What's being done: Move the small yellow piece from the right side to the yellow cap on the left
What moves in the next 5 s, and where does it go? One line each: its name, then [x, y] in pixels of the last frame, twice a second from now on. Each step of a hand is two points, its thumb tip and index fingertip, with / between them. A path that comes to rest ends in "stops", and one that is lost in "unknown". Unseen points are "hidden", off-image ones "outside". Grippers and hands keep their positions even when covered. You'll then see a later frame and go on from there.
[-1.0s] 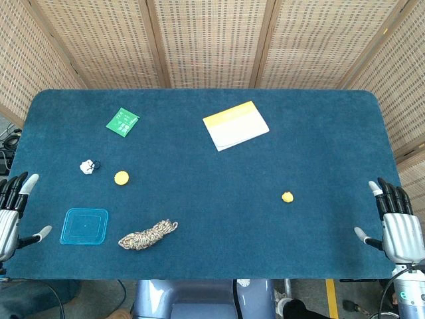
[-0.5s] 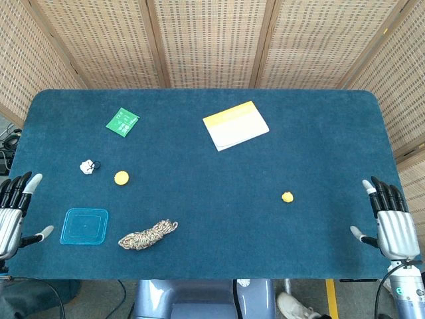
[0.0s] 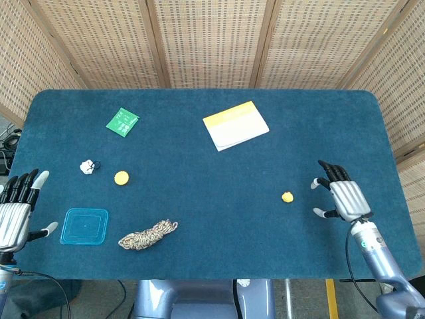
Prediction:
small yellow piece: [288, 197] [288, 197] [288, 197] [286, 197] [272, 194] [228, 188] [197, 202] [203, 202] stops
left robot hand: [56, 224]/[47, 172] [60, 221]/[54, 171] [61, 221]/[54, 171] [61, 221]/[54, 171] [60, 220]/[53, 170] [60, 219]/[53, 168] [61, 219]/[54, 167] [63, 219]/[57, 168] [64, 219]/[58, 168] [65, 217]/[60, 166] [95, 206]/[100, 157]
right robot hand: [315, 210]/[313, 187] [292, 207]/[289, 187] [290, 204]/[288, 189] [288, 203]/[286, 191] [275, 200]/[272, 188] [233, 194]/[226, 182] [202, 207]/[194, 195] [209, 207]/[200, 195] [216, 205]/[205, 187] [248, 190]/[233, 154] [307, 192]/[304, 147]

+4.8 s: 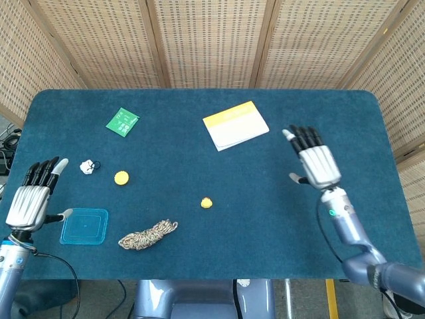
small yellow piece: [207, 203] [207, 203] [207, 203] [207, 203] [207, 203] [207, 203] [205, 200] [182, 182] [136, 172] [121, 176] [122, 177]
left robot hand: [71, 211]/[66, 160] [131, 198]/[151, 153] [188, 207]/[214, 177] [194, 208]/[214, 187] [199, 209]/[214, 195] [200, 209]/[212, 197] [200, 206]/[210, 195] [177, 189]/[186, 176] [133, 179]/[139, 166] [119, 183]/[124, 169] [118, 184]/[126, 167]
right robot hand: [291, 175]/[284, 132] [330, 217]/[335, 171] [339, 216]/[345, 171] [342, 215]/[350, 169] [345, 213]/[354, 168] [345, 212]/[356, 167] [346, 212]/[357, 166] [345, 213]/[355, 168] [340, 214]/[348, 169] stops

